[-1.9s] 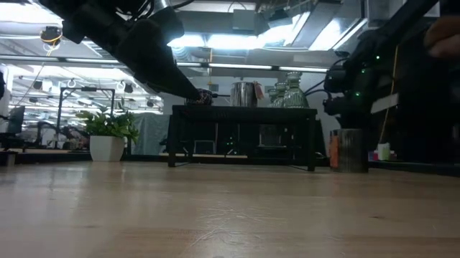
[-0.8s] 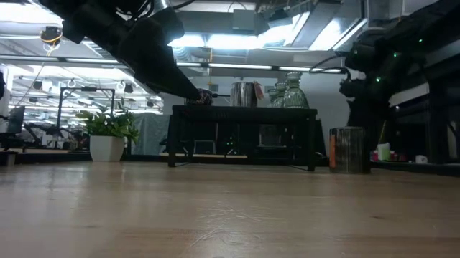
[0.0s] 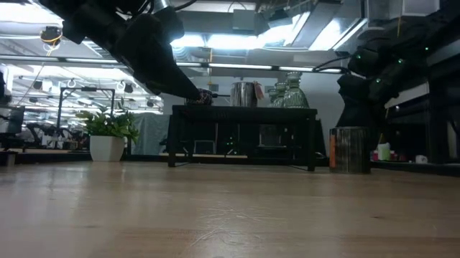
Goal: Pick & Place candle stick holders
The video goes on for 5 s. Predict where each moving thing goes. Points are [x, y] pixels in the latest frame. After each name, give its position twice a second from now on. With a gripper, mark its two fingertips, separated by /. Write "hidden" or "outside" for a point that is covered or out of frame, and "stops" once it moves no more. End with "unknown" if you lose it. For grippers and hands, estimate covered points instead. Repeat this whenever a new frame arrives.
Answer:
ribbed glass candle holder with orange label: [350, 150] [361, 150] [383, 150] [387, 150] [387, 150] [387, 150] [387, 150] [387, 150] [385, 150] [354, 150] [323, 148]
robot's right gripper: [338, 132]/[343, 138] [340, 132]/[344, 140] [356, 126]/[360, 135] [374, 103]/[373, 114] [400, 81]/[388, 91] [434, 91]/[424, 100] [453, 110]/[439, 113] [426, 124]/[413, 124] [416, 130]/[403, 129] [388, 130]/[377, 129] [355, 141]/[344, 140]

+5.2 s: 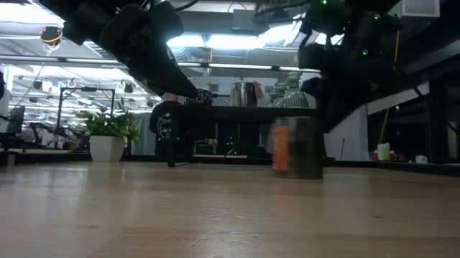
ribbed glass candle holder with orange label: [297, 148] [257, 146] [240, 145] stops
robot's left gripper: [196, 95]/[194, 92] [196, 95]/[194, 91] [196, 95]/[194, 91] [196, 95]/[194, 91] [207, 70]/[204, 65] [216, 64]/[213, 59] [227, 78]/[225, 73] [240, 94]/[238, 93] [247, 88]/[246, 86] [240, 97]/[238, 95] [240, 124]/[237, 125]
robot's right gripper: [329, 136]/[320, 135] [288, 134]/[282, 133] [274, 121]/[269, 122] [316, 67]/[305, 72] [338, 67]/[326, 72] [353, 73]/[340, 79] [368, 83]/[355, 87] [373, 97]/[361, 100] [364, 115]/[357, 115] [362, 114]/[355, 115] [366, 114]/[358, 115]

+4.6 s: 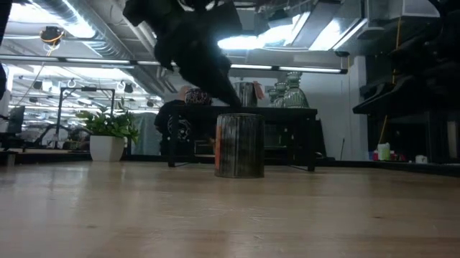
ribbed glass candle holder with orange label: [240, 145] [243, 146] [245, 146] [246, 144] [244, 129] [255, 91] [254, 80] [250, 80] [246, 84] stops
robot's left gripper: [238, 105]/[235, 104] [240, 126]/[238, 127] [240, 129]/[240, 129] [245, 124]/[245, 124] [247, 106]/[247, 106] [259, 64]/[259, 64] [262, 48]/[262, 48] [250, 63]/[250, 63] stops

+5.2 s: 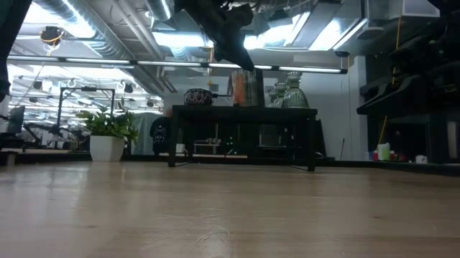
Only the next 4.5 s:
robot's left gripper: [253, 69]/[253, 69] [253, 69]/[254, 68] [247, 54]/[249, 53] [198, 41]/[198, 39] [149, 40]/[148, 39] [133, 58]/[132, 57] [129, 58]/[128, 57] [125, 79]/[124, 78] [120, 69]/[120, 68] [123, 63]/[122, 63]

